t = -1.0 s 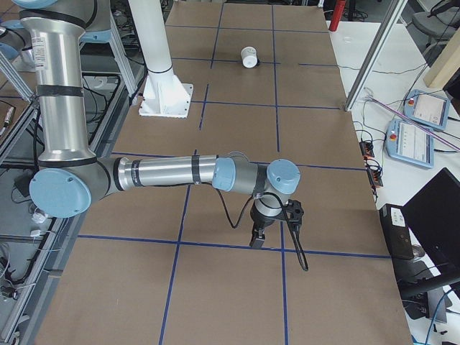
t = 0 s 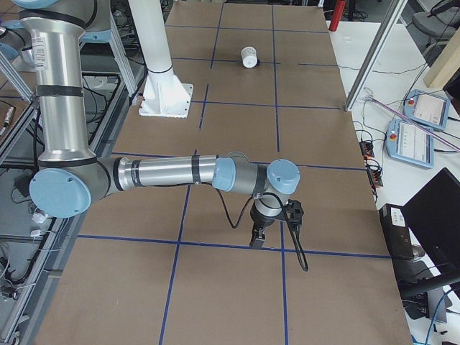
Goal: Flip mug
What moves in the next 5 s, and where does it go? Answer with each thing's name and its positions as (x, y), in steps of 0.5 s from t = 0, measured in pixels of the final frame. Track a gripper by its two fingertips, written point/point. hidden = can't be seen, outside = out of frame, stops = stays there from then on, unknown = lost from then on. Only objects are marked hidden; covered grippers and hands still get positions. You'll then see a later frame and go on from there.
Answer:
white mug: (249, 58) (249, 58) (249, 58) (249, 58) (249, 58) (249, 58) (250, 58) (251, 61) (253, 65) (253, 70) (249, 79)
left gripper: outside outside outside (252, 42)/(252, 40) (249, 46)/(249, 44) (249, 50)/(249, 48) (251, 54)/(250, 52) (253, 58)/(252, 56) (256, 64)/(255, 61) (257, 70)/(256, 67) (253, 82)/(252, 79)

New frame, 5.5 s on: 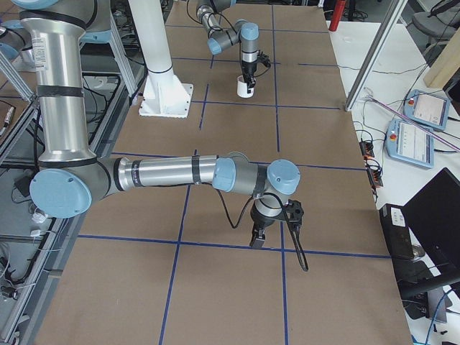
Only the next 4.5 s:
white mug: (245, 87) (244, 96) stops
left gripper: (249, 93)/(249, 90) (249, 101)/(248, 97) (254, 90)/(254, 87) (261, 68)/(260, 65) (267, 37)/(267, 34) (272, 17)/(271, 14) outside outside outside outside

